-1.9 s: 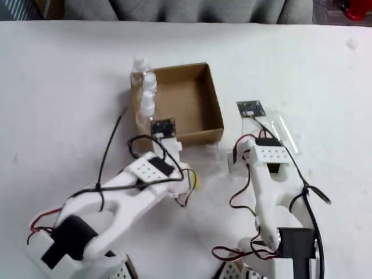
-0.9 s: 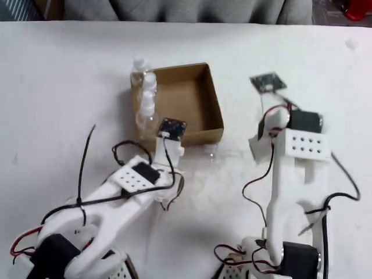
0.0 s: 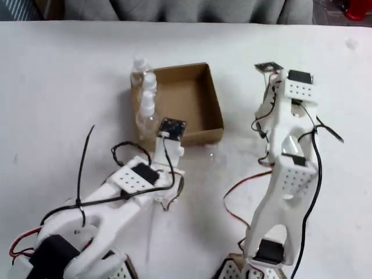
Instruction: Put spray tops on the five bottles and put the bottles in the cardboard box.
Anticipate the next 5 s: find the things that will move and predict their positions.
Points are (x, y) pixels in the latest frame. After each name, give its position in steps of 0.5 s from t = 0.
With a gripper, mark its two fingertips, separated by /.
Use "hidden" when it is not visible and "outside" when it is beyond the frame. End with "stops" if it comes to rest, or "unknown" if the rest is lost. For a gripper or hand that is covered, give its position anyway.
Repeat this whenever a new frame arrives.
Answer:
clear plastic bottle: (287, 140) (286, 139) hidden hidden hidden (219, 129) (184, 148) (172, 162) (166, 168) (166, 170) (162, 175)
white spray top: (154, 212) (154, 212) (155, 210) (155, 208) (155, 208) hidden (88, 138) (53, 133) (22, 122) (44, 123) (90, 110)
left gripper: (153, 192)/(162, 194) (153, 192)/(162, 194) (153, 191)/(162, 192) (153, 189)/(162, 191) (153, 179)/(162, 179) (142, 155)/(151, 154) (88, 132)/(97, 126) (37, 132)/(45, 118) (6, 122)/(11, 109) (37, 112)/(55, 110) (86, 96)/(106, 99)
right gripper: (267, 140)/(296, 130) (267, 139)/(295, 131) (291, 114)/(317, 114) (268, 128)/(294, 124) (240, 135)/(265, 128) (205, 136)/(228, 126) (168, 153)/(190, 138) (155, 165)/(173, 149) (146, 171)/(163, 155) (146, 174)/(161, 157) (144, 181)/(159, 164)

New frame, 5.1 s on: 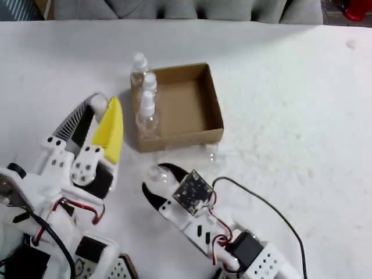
clear plastic bottle: (162, 177) (163, 182) (158, 182) (155, 180) (155, 179) (155, 179) (155, 179) (155, 179) (155, 180) (156, 177) (157, 175)
white spray top: (100, 107) (102, 108) (107, 113) (95, 126) (90, 126) (86, 127) (97, 132) (126, 151) (133, 158) (137, 157) (143, 156)
left gripper: (96, 93)/(115, 96) (100, 95)/(118, 98) (108, 88)/(121, 90) (98, 99)/(110, 100) (92, 101)/(102, 101) (87, 102)/(96, 102) (100, 110)/(109, 110) (128, 131)/(137, 131) (134, 138)/(142, 137) (130, 141)/(149, 143) (125, 144)/(158, 150)

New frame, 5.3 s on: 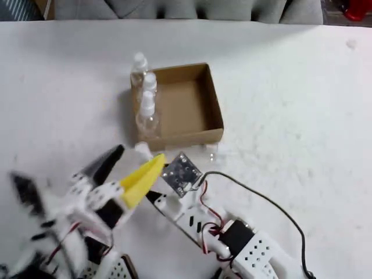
clear plastic bottle: (158, 173) (178, 157) (192, 130) (185, 116) (181, 128) (192, 150) (200, 165) (208, 135) (203, 104) (183, 104) (177, 113)
white spray top: (146, 156) (176, 137) (199, 110) (197, 89) (191, 95) (207, 129) (224, 161) (230, 125) (216, 88) (194, 86) (190, 96)
left gripper: (122, 146)/(163, 155) (105, 145)/(133, 146) (127, 158)/(139, 158) (164, 175)/(168, 179) (179, 176)/(183, 181) (182, 176)/(187, 181) (181, 172)/(186, 176) (157, 162)/(162, 165) (133, 148)/(137, 148) (153, 148)/(157, 149) (173, 153)/(177, 156)
right gripper: (142, 183)/(160, 164) (161, 154)/(186, 141) (171, 122)/(205, 112) (161, 106)/(199, 97) (152, 121)/(191, 111) (164, 145)/(196, 130) (171, 161)/(196, 140) (185, 126)/(216, 114) (185, 94)/(220, 89) (164, 95)/(198, 87) (157, 106)/(192, 98)

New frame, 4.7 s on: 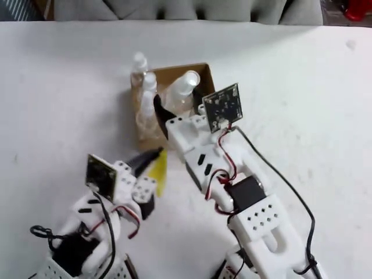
clear plastic bottle: (175, 103) (178, 119) (191, 118) (202, 109) (204, 94) (198, 90) (197, 90) (199, 86) stops
white spray top: (185, 85) (192, 103) (209, 111) (219, 105) (215, 86) (206, 80) (203, 78) (206, 73) stops
left gripper: (161, 148)/(165, 149) (180, 156)/(185, 160) (165, 149)/(169, 151) (136, 145)/(140, 145) (101, 144)/(105, 144) (94, 141)/(98, 141) stops
right gripper: (156, 95)/(189, 86) (158, 114)/(193, 106) (171, 113)/(206, 105) (185, 103)/(216, 96) (191, 88)/(216, 82) (185, 85)/(209, 78) (182, 86)/(207, 78) (185, 82)/(210, 75) stops

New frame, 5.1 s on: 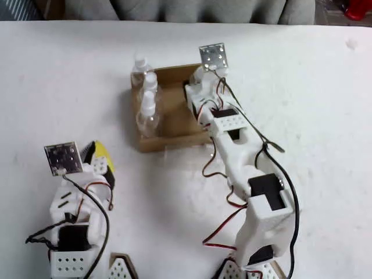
clear plastic bottle: (200, 85) (200, 85) (200, 86) (199, 87) (200, 88) (202, 90) (202, 92) stops
right gripper: (185, 81)/(211, 74) (185, 82)/(210, 75) (185, 82)/(210, 76) (183, 83)/(209, 76) (184, 86)/(210, 80) (186, 87)/(212, 83) (187, 93)/(219, 88) (186, 91)/(221, 87) (190, 96)/(225, 91) (201, 114)/(234, 106) (191, 161)/(218, 148)

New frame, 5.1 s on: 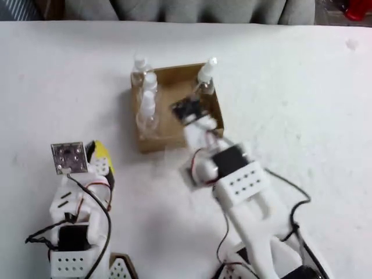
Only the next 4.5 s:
clear plastic bottle: (190, 157) (190, 157) (193, 158) (196, 159) (203, 159) (205, 159) (205, 160) (206, 167) (219, 186) (240, 191)
white spray top: hidden (231, 153) hidden hidden (231, 153) hidden hidden (212, 149) (214, 151) (216, 152)
right gripper: (186, 171)/(212, 157) (152, 167)/(173, 151) (167, 169)/(189, 155) (183, 171)/(205, 159) (224, 169)/(250, 162) (223, 172)/(244, 159) (220, 177)/(233, 158) (226, 183)/(232, 161) (257, 185)/(257, 163) (277, 185)/(273, 163)

